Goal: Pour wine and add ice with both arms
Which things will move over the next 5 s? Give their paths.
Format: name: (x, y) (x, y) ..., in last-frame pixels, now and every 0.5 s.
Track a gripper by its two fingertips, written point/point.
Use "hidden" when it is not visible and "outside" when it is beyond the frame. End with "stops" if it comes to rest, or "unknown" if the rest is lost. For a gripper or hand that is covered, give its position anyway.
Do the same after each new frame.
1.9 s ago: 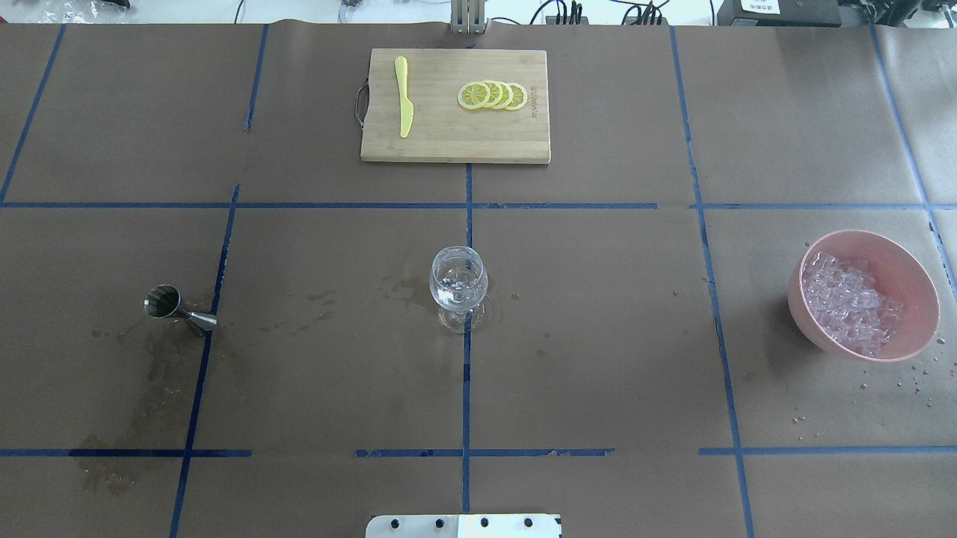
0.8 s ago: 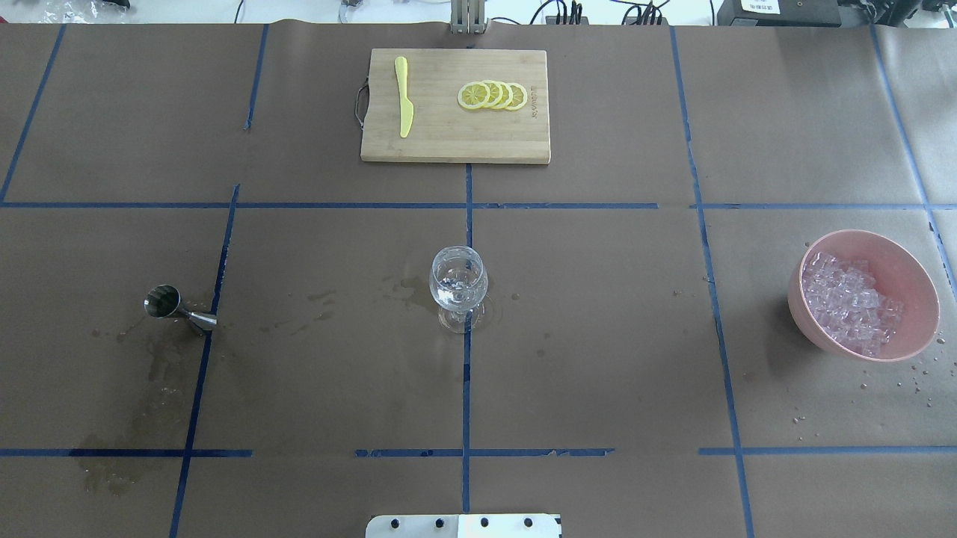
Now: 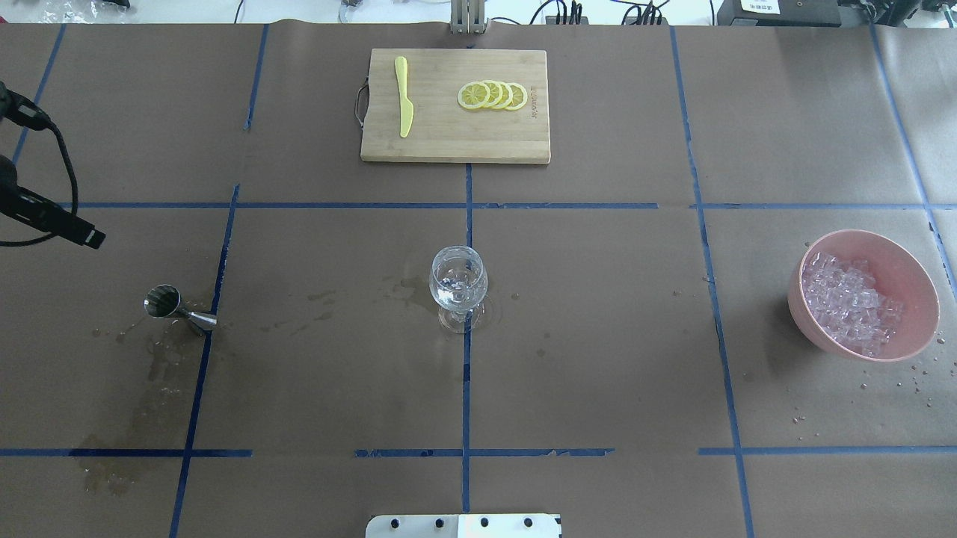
robot's left gripper: (57, 225)/(105, 248) (96, 317)/(155, 337) (87, 385)/(147, 395) (107, 398)/(168, 401) (135, 368)/(189, 362) (141, 339)/(196, 340) (158, 331)/(210, 334) (166, 329)/(219, 332) (158, 318)/(211, 319) (158, 314)/(205, 315) (178, 308)/(195, 308)

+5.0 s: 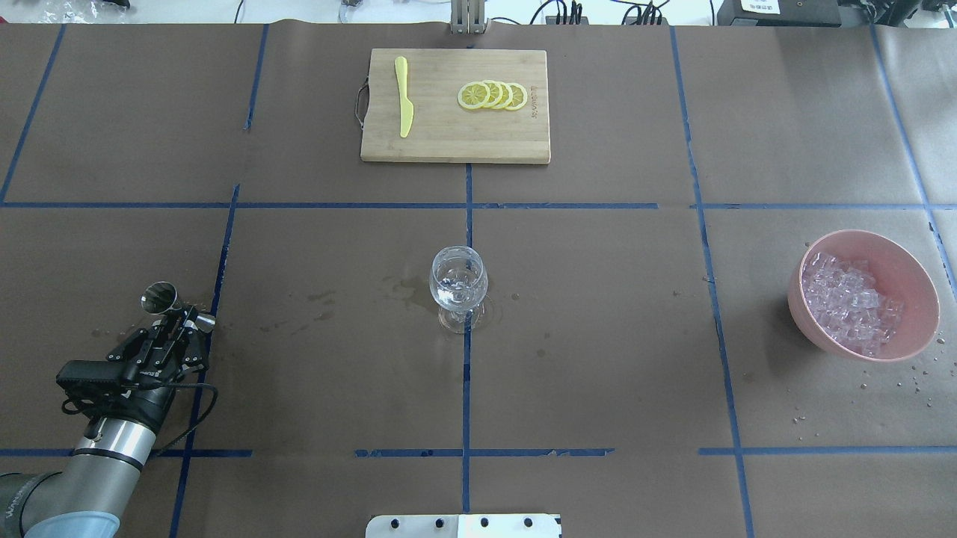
steel jigger: (176, 306) (178, 310) (175, 306) (173, 293) (202, 270) (273, 252) (343, 244) (385, 255) (407, 261) (407, 251) (403, 240)
robot's left gripper: (178, 308)/(195, 308) (174, 307)/(198, 307) (178, 305)/(192, 305) (182, 291)/(196, 292) (206, 267)/(220, 269) (288, 242)/(303, 247) (347, 230)/(363, 237) (387, 250)/(400, 260) (404, 252)/(413, 265) (404, 243)/(411, 257) (398, 225)/(402, 239)

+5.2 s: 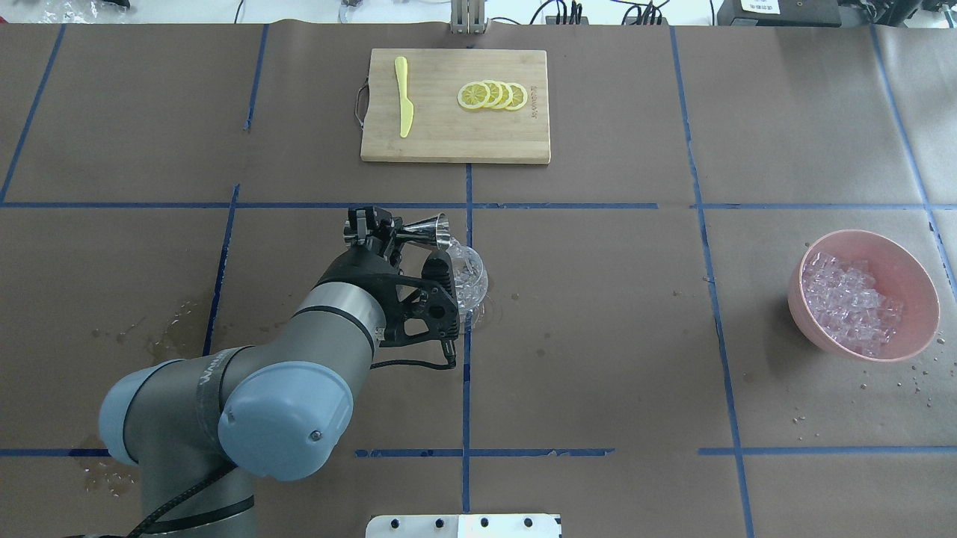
steel jigger: (401, 235) (401, 231) (401, 228) (359, 224) (317, 220) (257, 237) (204, 253) (161, 268) (157, 277) (152, 280) (141, 283)
robot's left gripper: (397, 220)/(399, 235) (401, 218)/(400, 232) (404, 214)/(401, 229) (385, 194)/(385, 209) (321, 204)/(329, 218) (245, 231)/(258, 241) (192, 261)/(205, 266) (167, 265)/(179, 267) (165, 278)/(177, 279) (161, 280)/(173, 281) (149, 280)/(162, 281)

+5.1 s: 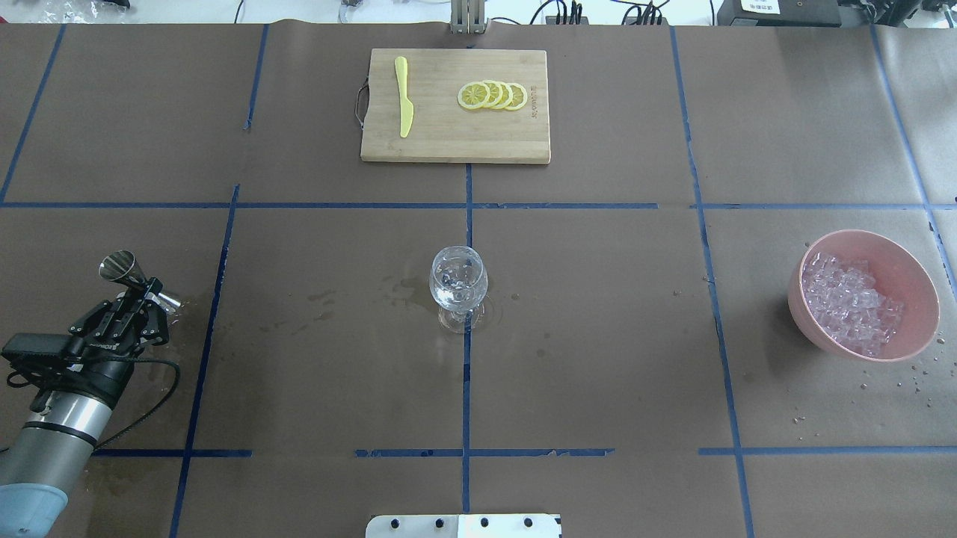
steel jigger: (139, 284) (130, 294) (129, 298) (136, 307) (141, 314) (142, 317) stops
robot's left gripper: (146, 280)/(158, 281) (136, 292)/(150, 293) (136, 296)/(150, 297) (143, 305)/(156, 306) (149, 312)/(162, 313) (148, 314)/(161, 315) (145, 315)/(165, 316) (129, 319)/(176, 327) (133, 328)/(189, 344) (122, 335)/(176, 359) (62, 347)/(113, 380)

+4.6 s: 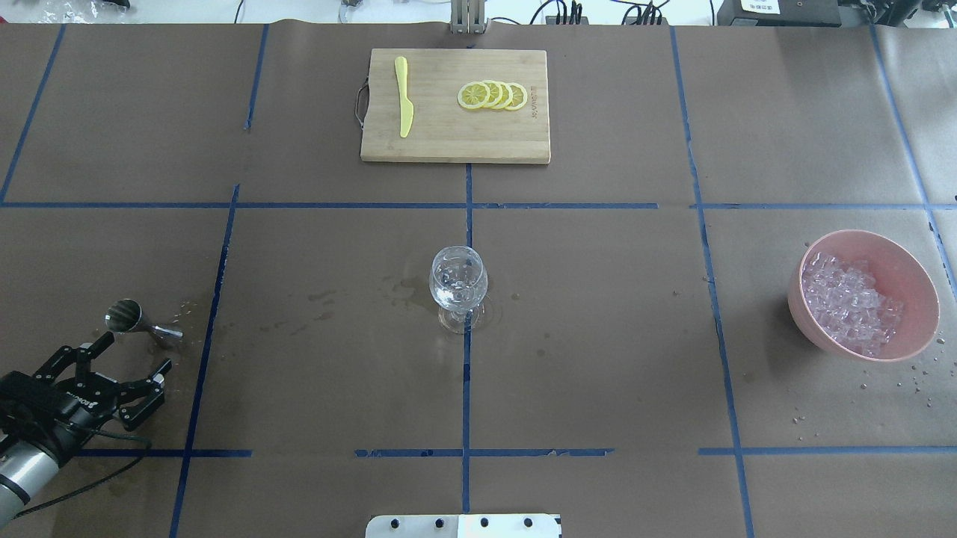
clear ice cube: (849, 303) (849, 303) (849, 303) (849, 303) (849, 303) (849, 303) (849, 303) (838, 288) (757, 258) (652, 232) (516, 248)
robot's left gripper: (117, 336)/(171, 361) (54, 347)/(104, 382) outside/(30, 384) outside/(10, 350) outside/(3, 315) outside/(0, 307) outside outside outside outside outside
robot's right gripper: outside outside (910, 232)/outside (876, 288)/(930, 295) (848, 288)/(902, 294) (842, 300)/(892, 305) (845, 302)/(865, 304) (837, 290)/(852, 291) (775, 241)/(790, 247) (644, 223)/(658, 233) (502, 240)/(518, 252)

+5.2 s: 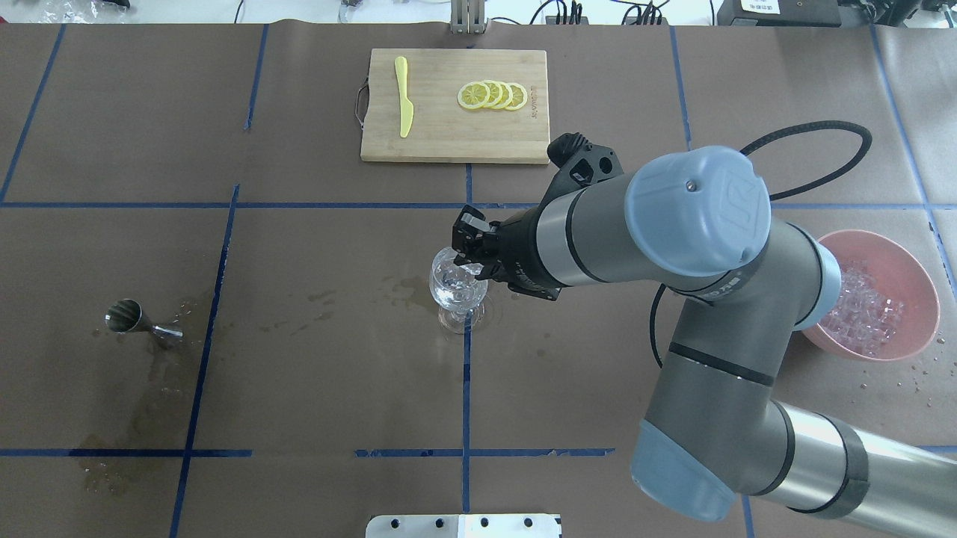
robot's right gripper: (461, 258)/(478, 270) (435, 264)/(452, 275) (431, 253)/(461, 273) (453, 234)/(510, 274) (627, 204)/(684, 240) (845, 187)/(899, 206) outside outside outside outside outside

